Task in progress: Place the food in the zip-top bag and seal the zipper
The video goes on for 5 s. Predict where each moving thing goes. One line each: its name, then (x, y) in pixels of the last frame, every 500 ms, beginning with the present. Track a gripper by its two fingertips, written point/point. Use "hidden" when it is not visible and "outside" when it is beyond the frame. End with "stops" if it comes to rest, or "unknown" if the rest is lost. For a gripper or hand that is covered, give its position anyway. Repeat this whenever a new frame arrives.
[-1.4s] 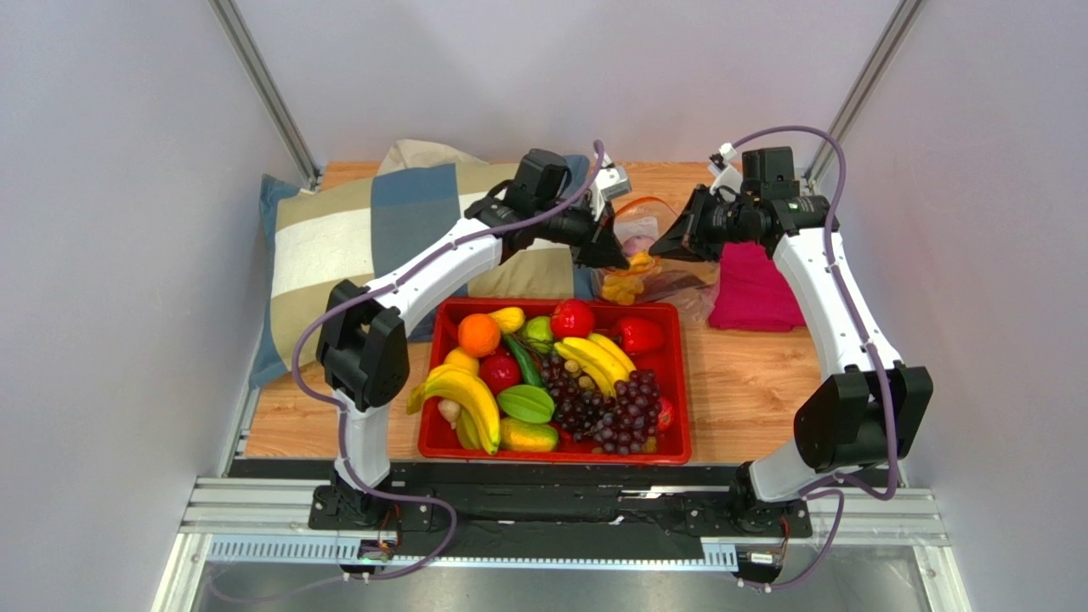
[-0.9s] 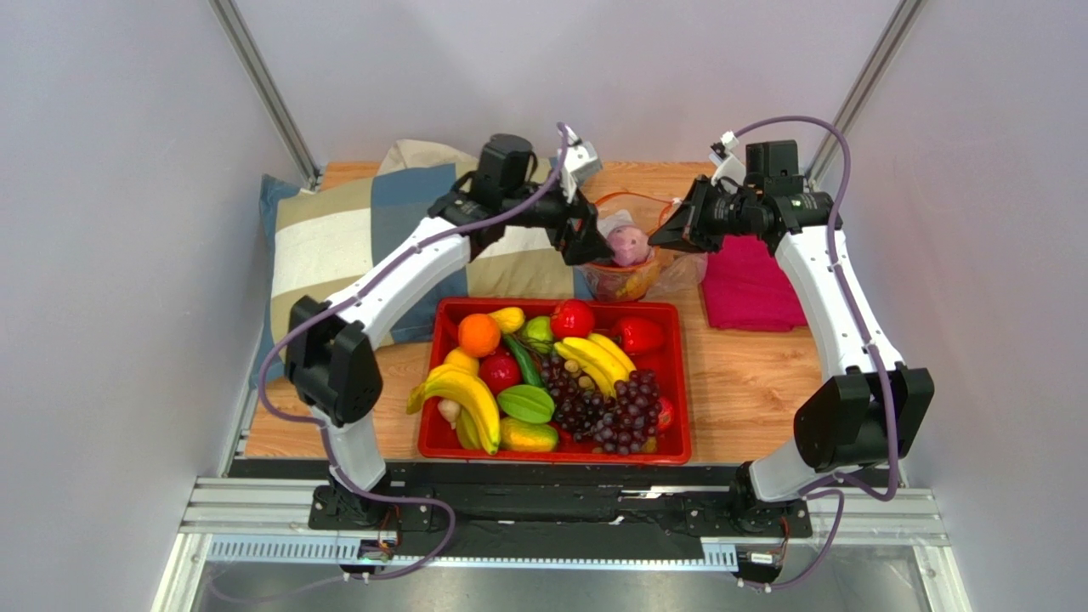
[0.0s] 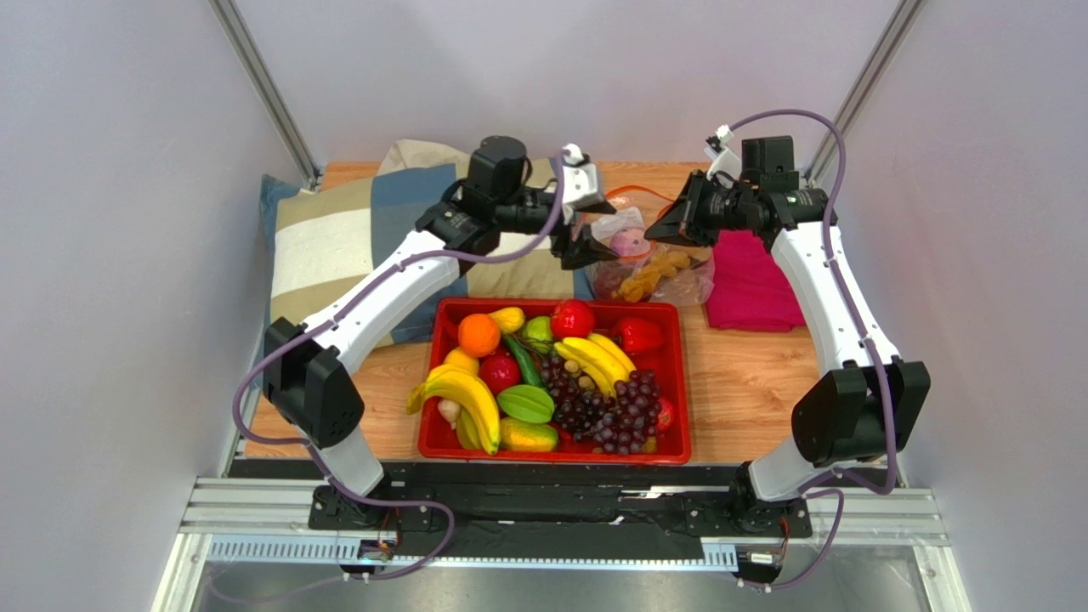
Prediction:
clear zip-top bag with orange zipper: (649, 252) (650, 252) (645, 257) (643, 260) (643, 260) (643, 260) (643, 260) (640, 266) stops
round pink onion: (627, 240) (624, 250) (622, 254) (622, 255) (622, 255) (623, 258) (624, 260) (617, 259) (609, 260) stops
robot's left gripper: (615, 215)/(619, 256) (627, 243)/(628, 271) (594, 277)/(594, 277) (591, 280)/(591, 280) (591, 286)/(591, 286) (590, 286)/(590, 286) (589, 286)/(589, 286) (605, 218)/(608, 245) (647, 220)/(646, 244) (654, 230)/(654, 238) (647, 238)/(647, 238)
robot's right gripper: (647, 235)/(647, 235) (637, 235)/(637, 235) (635, 232)/(656, 231) (676, 263)/(693, 237) (660, 251)/(667, 227) (653, 239)/(654, 237) stops

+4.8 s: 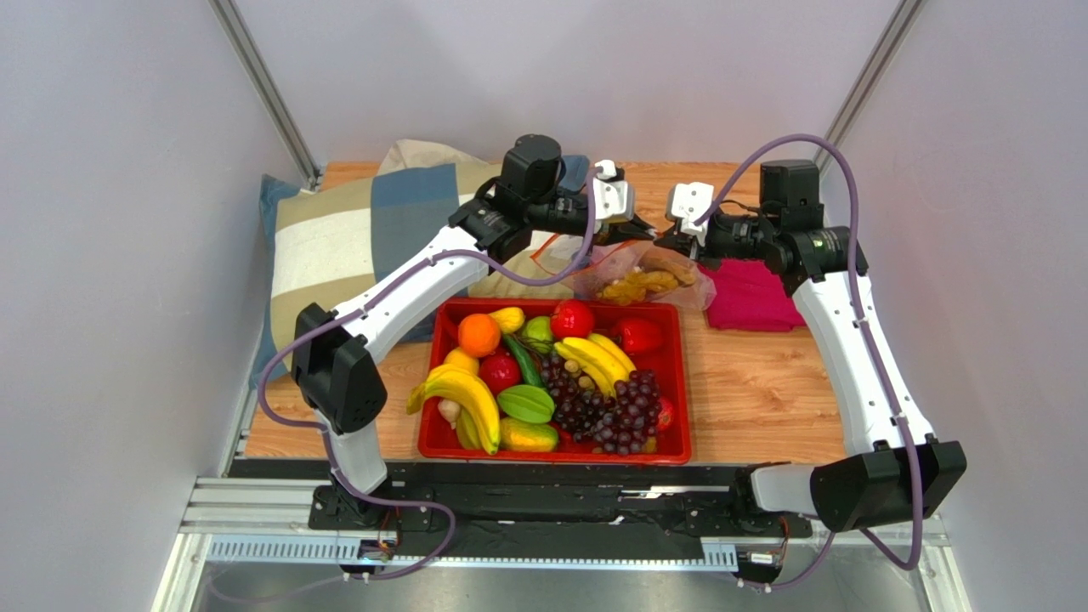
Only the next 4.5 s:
clear zip-top bag with orange zipper: (634, 272) (641, 274) (650, 268) (654, 265) (657, 253) (656, 239) (649, 251) (644, 271) stops
round pink onion: (607, 264) (612, 266) (622, 260) (630, 260) (640, 242) (644, 226) hidden hidden hidden hidden
knobbly yellow-orange ginger root: (639, 284) (643, 284) (653, 279) (663, 277) (666, 266) (665, 254) (661, 268) (658, 291) hidden hidden
robot's left gripper: (653, 235)/(653, 235) (621, 248)/(621, 248) (580, 249)/(580, 249) (553, 261)/(553, 261) (560, 235)/(560, 235) (587, 189)/(587, 189) (583, 286)/(583, 286) (578, 274)/(578, 301) (504, 192)/(529, 228) (384, 231)/(420, 231)
robot's right gripper: (654, 242)/(654, 242) (658, 241)/(658, 241) (670, 232)/(670, 232) (689, 224)/(689, 224) (706, 212)/(706, 212) (715, 182)/(715, 182) (697, 301)/(699, 297) (697, 339)/(718, 291) (695, 250)/(737, 219) (685, 220)/(725, 221)

